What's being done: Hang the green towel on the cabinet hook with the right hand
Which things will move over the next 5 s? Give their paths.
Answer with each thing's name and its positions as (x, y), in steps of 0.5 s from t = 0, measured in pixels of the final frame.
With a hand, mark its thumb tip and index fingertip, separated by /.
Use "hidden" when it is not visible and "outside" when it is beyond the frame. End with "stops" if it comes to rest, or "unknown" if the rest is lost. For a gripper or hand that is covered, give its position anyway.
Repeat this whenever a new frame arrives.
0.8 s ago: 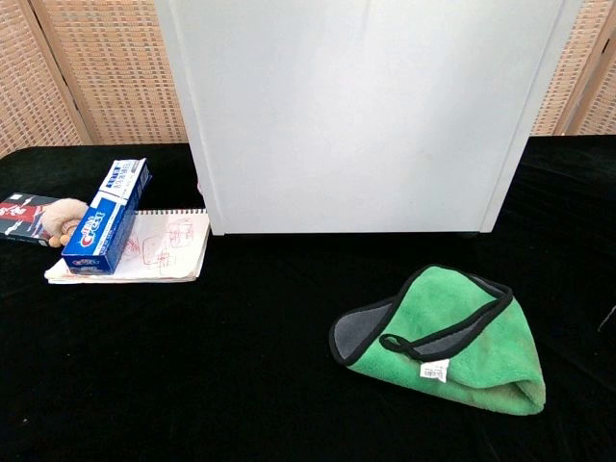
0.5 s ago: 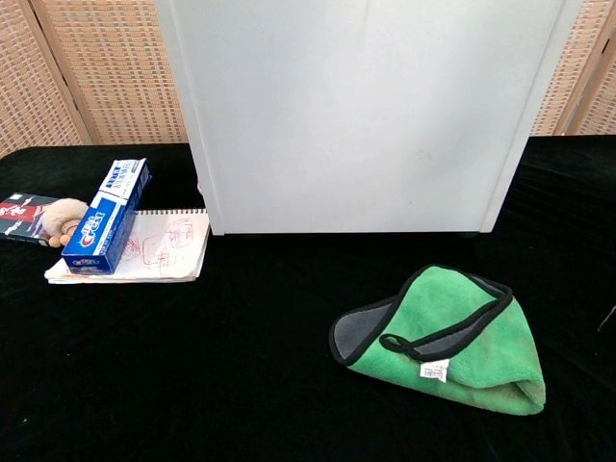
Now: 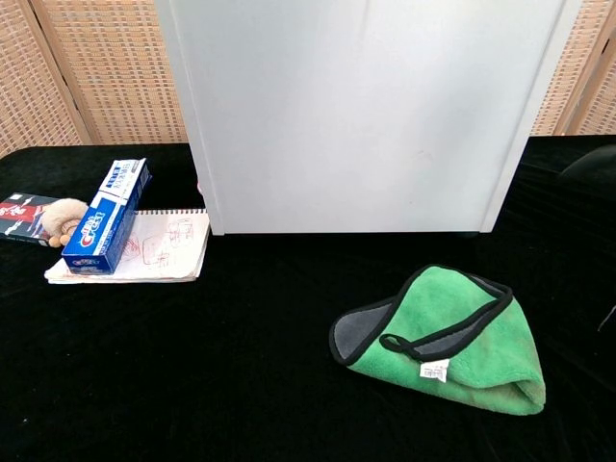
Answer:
green towel with black trim: (449, 341) (449, 341) (449, 341) (449, 341) (448, 341) (442, 325) (433, 266) (438, 193) (452, 173) (451, 175) (447, 171)
right robot hand: (614, 265)/(559, 176) (538, 356)/(450, 273) (506, 381)/(424, 310) (501, 382)/(442, 320) (494, 371)/(454, 317) (475, 323)/(448, 271) (459, 225)/(443, 172) (449, 107)/(450, 60) (457, 68)/(464, 19) (447, 79)/(450, 29) (442, 75)/(447, 25)

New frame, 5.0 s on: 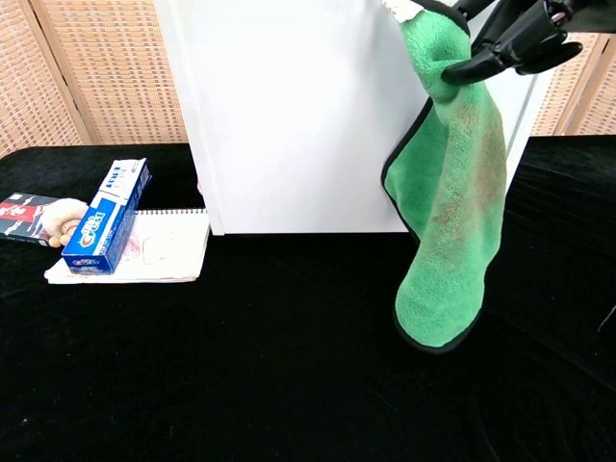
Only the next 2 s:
green towel with black trim: (447, 171) (446, 171) (446, 172) (431, 179) (462, 184)
right robot hand: (442, 75)/(447, 25) (439, 76)/(444, 24) (439, 84)/(442, 29) (452, 96)/(446, 26) (519, 128)/(495, 57)

